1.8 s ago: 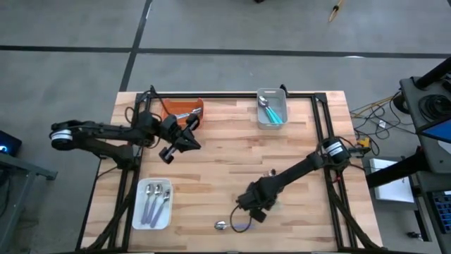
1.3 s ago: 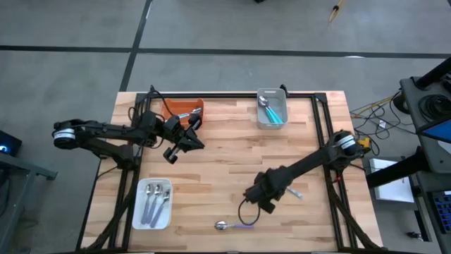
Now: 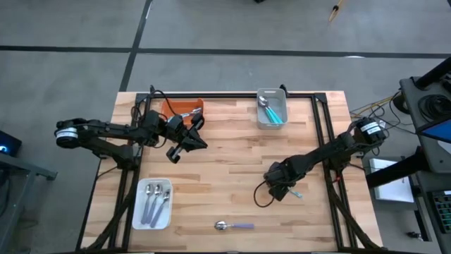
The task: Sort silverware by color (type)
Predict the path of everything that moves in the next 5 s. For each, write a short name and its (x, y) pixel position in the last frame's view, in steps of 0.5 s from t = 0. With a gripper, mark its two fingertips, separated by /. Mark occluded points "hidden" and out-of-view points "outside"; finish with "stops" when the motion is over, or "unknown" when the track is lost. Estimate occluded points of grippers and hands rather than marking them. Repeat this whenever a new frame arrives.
spoon with pale blue patterned handle: (287, 187) (280, 184) (276, 183) hidden hidden (227, 106) (231, 112) (235, 118) (233, 121) (221, 121) (219, 122)
robot's left gripper: (207, 146)/(207, 146) (207, 146)/(207, 146) (207, 146)/(207, 146) (207, 146)/(207, 146) (212, 146)/(212, 146) (218, 131)/(218, 131) (216, 122)/(216, 122) (217, 124)/(217, 127) (219, 124)/(221, 130) (217, 122)/(221, 127) (215, 122)/(218, 127)
robot's right gripper: (282, 189)/(287, 184) (284, 186)/(285, 185) (263, 177)/(264, 176) (247, 142)/(247, 142) (234, 107)/(235, 107) (225, 107)/(226, 106) (234, 115)/(234, 114) (233, 119)/(233, 118) (230, 122)/(231, 122) (221, 121)/(221, 120) (219, 120)/(219, 119)

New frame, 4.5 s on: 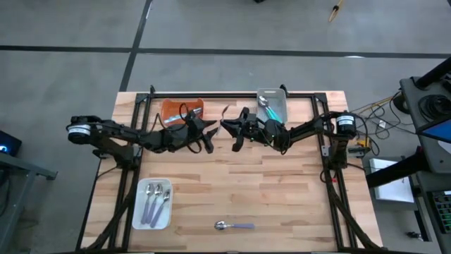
spoon with pale blue patterned handle: (221, 121) (219, 122) (220, 120) (219, 121) (219, 121) (213, 129) (216, 142) (221, 146) (221, 147) (225, 147) (230, 139)
robot's left gripper: (217, 122)/(221, 127) (215, 122)/(218, 127) (214, 122)/(217, 127) (220, 124)/(222, 128) (221, 126)/(221, 126) (214, 134)/(215, 134) (211, 150)/(211, 150) (217, 155)/(217, 155) (218, 154)/(218, 154) (218, 147)/(219, 152) (216, 131)/(219, 141)
robot's right gripper: (221, 121)/(221, 120) (219, 120)/(219, 119) (219, 118)/(220, 118) (219, 119)/(219, 119) (218, 120)/(219, 119) (221, 125)/(222, 119) (230, 137)/(229, 129) (229, 140)/(228, 134) (228, 137)/(228, 136) (230, 136)/(230, 135) (237, 129)/(237, 129)

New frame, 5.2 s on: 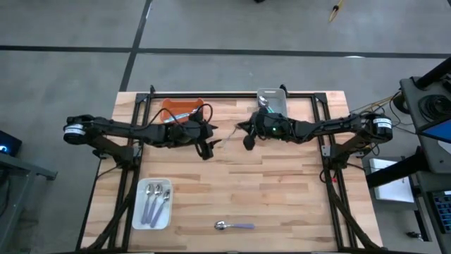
spoon with pale blue patterned handle: (231, 134) (230, 125) (230, 120) (230, 120) (220, 119) (192, 115) (186, 112) stops
robot's left gripper: (218, 128)/(221, 139) (229, 122)/(233, 133) (233, 115)/(237, 122) (232, 117)/(232, 118) (230, 118)/(230, 119) (195, 115)/(195, 115) (183, 108)/(183, 108) (183, 114)/(183, 115) (183, 112)/(184, 114) (198, 115)/(198, 116) (214, 137)/(214, 139)
robot's right gripper: (238, 125)/(238, 125) (241, 115)/(241, 115) (241, 115)/(241, 115) (243, 114)/(243, 114) (242, 115)/(244, 113) (250, 110)/(255, 106) (250, 112)/(254, 108) (249, 113)/(254, 110) (249, 114)/(253, 110) (241, 125)/(244, 121) (239, 143)/(241, 139)

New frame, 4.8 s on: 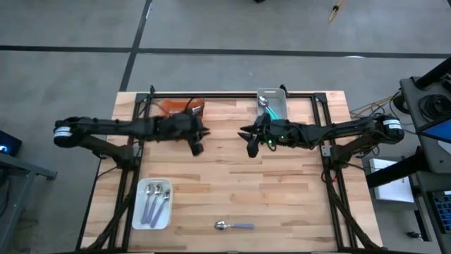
spoon with purple handle: (234, 226) (234, 226) (234, 226) (234, 226) (234, 226) (234, 226) (234, 222) (233, 214) (233, 174) (234, 171) (234, 170)
robot's left gripper: (209, 129)/(210, 131) (216, 145)/(217, 147) (222, 172)/(222, 174) (221, 190)/(221, 192) (217, 200)/(217, 202) (217, 200)/(217, 202) (217, 200)/(217, 202) (216, 193)/(216, 195) (209, 182)/(208, 185) (216, 165)/(216, 167) (223, 160)/(223, 162)
robot's right gripper: (238, 132)/(240, 128) (241, 163)/(242, 160) (238, 185)/(239, 181) (232, 210)/(233, 206) (233, 228)/(233, 223) (234, 229)/(235, 219) (239, 223)/(238, 214) (238, 209)/(238, 208) (240, 176)/(240, 176) (245, 157)/(245, 157) (247, 164)/(247, 163)

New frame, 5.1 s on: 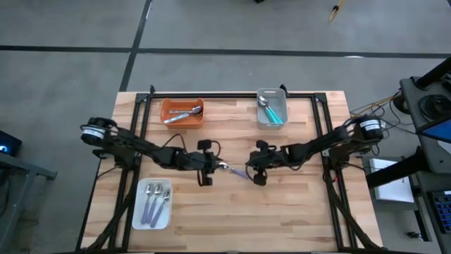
spoon with purple handle: (234, 170) (234, 170) (234, 170) (233, 168) (233, 167) (233, 165) (233, 162) (233, 160) (234, 153) (235, 142) (235, 138)
robot's left gripper: (223, 161)/(223, 164) (225, 166)/(225, 174) (224, 162)/(225, 170) (222, 164)/(223, 165) (220, 165)/(220, 165) (225, 164)/(225, 164) (225, 164)/(225, 165) (225, 152)/(226, 157) (219, 142)/(221, 149) (217, 142)/(219, 148) (225, 136)/(228, 141)
robot's right gripper: (246, 165)/(246, 164) (239, 168)/(239, 166) (237, 169)/(238, 166) (237, 168)/(238, 165) (234, 167)/(235, 163) (236, 171)/(237, 164) (236, 168)/(236, 167) (238, 165)/(238, 165) (232, 152)/(232, 151) (233, 141)/(233, 140) (230, 137)/(230, 136)

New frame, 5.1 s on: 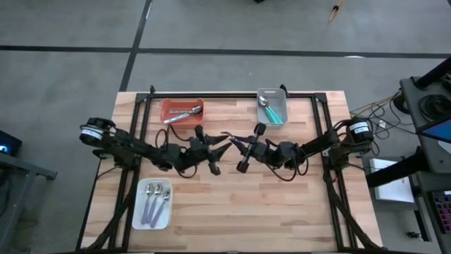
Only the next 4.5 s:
spoon with purple handle: (235, 138) (235, 138) (234, 138) (225, 136) hidden hidden hidden (223, 213) (230, 214) (230, 214)
robot's left gripper: (228, 136)/(231, 142) (233, 132)/(236, 137) (235, 134)/(235, 135) (232, 134)/(232, 134) (216, 139)/(216, 139) (172, 166)/(172, 166) (166, 188)/(166, 188) (172, 184)/(172, 184) (197, 188)/(197, 188) (224, 209)/(224, 209)
robot's right gripper: (230, 137)/(230, 136) (230, 136)/(231, 135) (230, 137)/(231, 135) (230, 138)/(235, 130) (231, 138)/(237, 130) (231, 139)/(236, 131) (231, 140)/(236, 132) (232, 140)/(237, 132) (239, 147)/(243, 139) (259, 158)/(262, 152)

